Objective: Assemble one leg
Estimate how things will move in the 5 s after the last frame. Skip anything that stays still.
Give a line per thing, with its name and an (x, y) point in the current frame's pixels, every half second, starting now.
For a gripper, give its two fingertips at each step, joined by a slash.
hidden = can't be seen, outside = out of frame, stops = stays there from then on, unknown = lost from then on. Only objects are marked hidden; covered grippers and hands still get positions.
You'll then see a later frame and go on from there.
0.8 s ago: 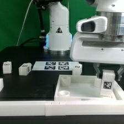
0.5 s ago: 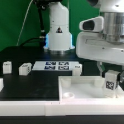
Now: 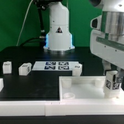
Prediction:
gripper: (110, 77)/(116, 81) (107, 75)/(120, 84) (102, 75)/outside (100, 78)/outside (101, 79)/outside (107, 78)/(119, 79) (107, 77)/(117, 81) (110, 77)/(116, 81) (106, 75)/(122, 84) (102, 76)/outside (100, 79)/outside

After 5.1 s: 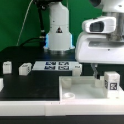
white table leg with marker tags: (112, 86) (111, 86) (110, 86) (111, 86) (112, 86) (112, 86) (111, 86) (111, 86) (111, 86) (110, 86) (101, 85)
white square tabletop with corner sockets: (88, 92) (87, 92) (87, 92) (87, 92) (88, 92) (88, 92) (88, 92) (88, 92) (88, 92) (87, 90) (80, 87)
gripper: (100, 79)/outside (106, 79)/(118, 80) (106, 78)/(117, 81) (110, 77)/(117, 81) (111, 77)/(115, 82) (105, 75)/(121, 84) (102, 77)/outside (100, 80)/outside (102, 80)/(121, 81) (106, 80)/(117, 81) (97, 79)/(108, 82)

